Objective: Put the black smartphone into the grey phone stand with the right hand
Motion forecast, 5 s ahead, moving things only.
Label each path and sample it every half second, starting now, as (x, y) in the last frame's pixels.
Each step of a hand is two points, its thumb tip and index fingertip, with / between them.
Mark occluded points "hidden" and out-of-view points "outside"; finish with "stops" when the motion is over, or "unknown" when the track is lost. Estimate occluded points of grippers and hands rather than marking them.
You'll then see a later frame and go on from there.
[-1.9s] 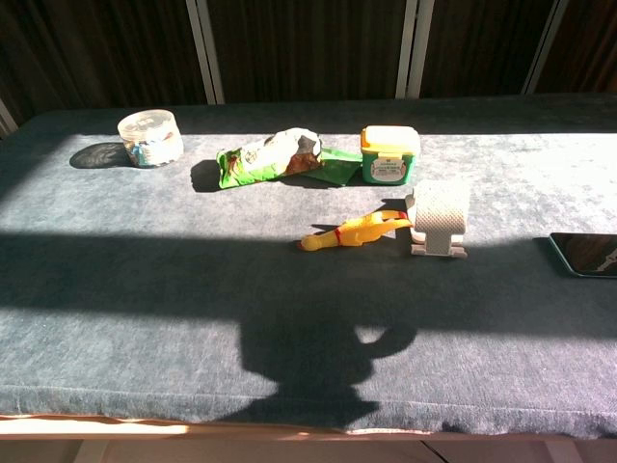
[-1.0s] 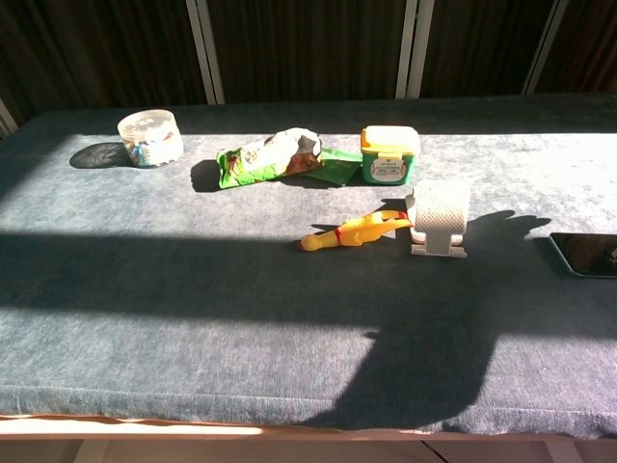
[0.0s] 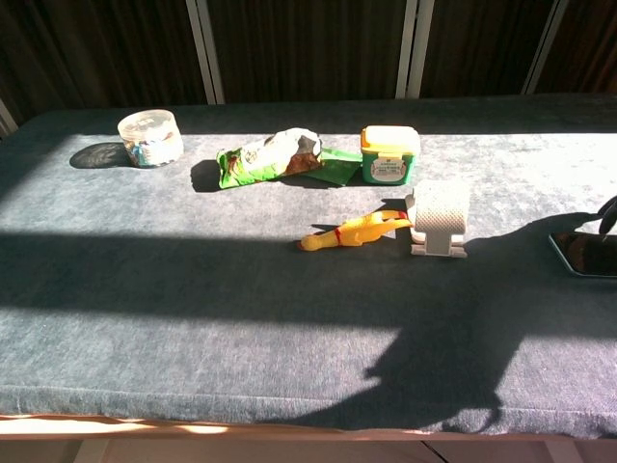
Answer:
black smartphone: (596, 255) (598, 257) (598, 256) (598, 256) (601, 254) (603, 254) (602, 240) (596, 195) (563, 152) (501, 108) (486, 134)
right robot hand: (615, 275)/(602, 232) (615, 279)/(600, 236) (615, 279)/(601, 235) (615, 279)/(601, 235) (615, 277)/(608, 234) (615, 276)/(611, 233) (615, 263)/(610, 218) (615, 218)/(593, 168) (587, 178)/(537, 123) (522, 137)/(457, 95) (516, 164)/(446, 148)

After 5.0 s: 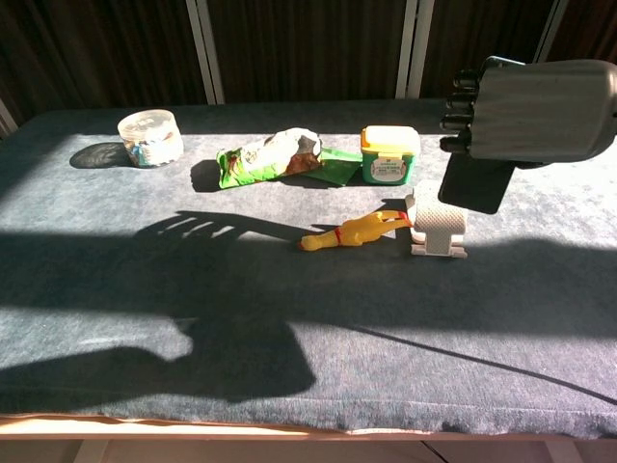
black smartphone: (486, 134) (474, 157) (465, 174) (461, 181) (460, 185) (459, 187) (457, 187) (454, 186) (448, 186) (436, 186) (432, 186)
right robot hand: (516, 164)/(446, 148) (501, 183)/(432, 170) (489, 196)/(421, 186) (484, 201)/(415, 193) (484, 205)/(414, 197) (482, 207)/(412, 199) (480, 207)/(410, 198) (479, 204)/(403, 194) (476, 203)/(381, 192) (472, 201)/(367, 188) (469, 190)/(370, 158)

